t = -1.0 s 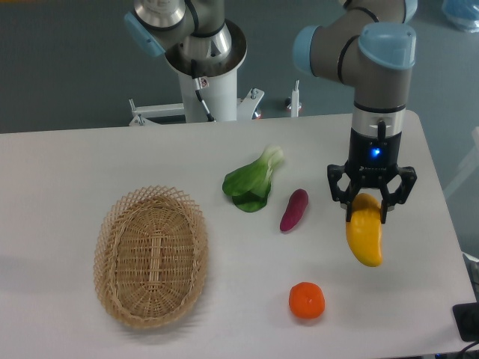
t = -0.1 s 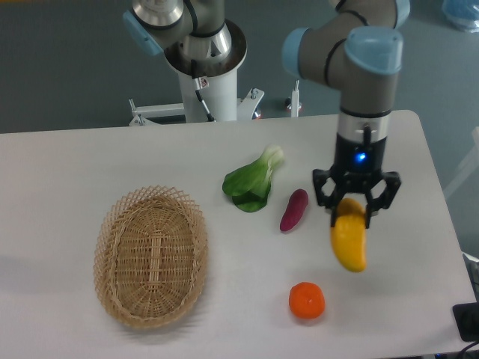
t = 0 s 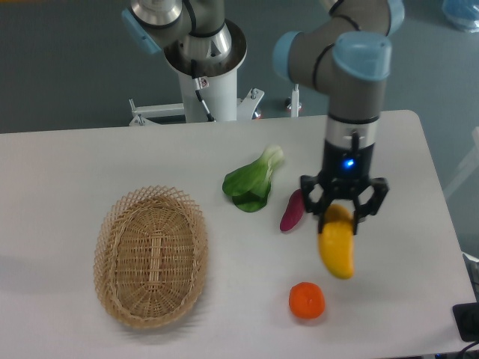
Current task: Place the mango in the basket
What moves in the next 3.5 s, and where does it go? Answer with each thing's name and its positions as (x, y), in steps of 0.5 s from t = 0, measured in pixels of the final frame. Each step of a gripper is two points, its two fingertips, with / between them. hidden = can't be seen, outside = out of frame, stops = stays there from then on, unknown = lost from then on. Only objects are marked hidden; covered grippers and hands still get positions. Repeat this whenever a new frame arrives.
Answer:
yellow mango: (337, 241) (233, 255) (173, 257) (161, 264) stops
gripper: (361, 227)/(329, 225) (246, 249)/(216, 245) (190, 247)/(162, 240) (174, 261)/(149, 254) (172, 262)/(145, 254) (179, 262)/(137, 251) (201, 265)/(154, 256) (265, 229)/(221, 217)

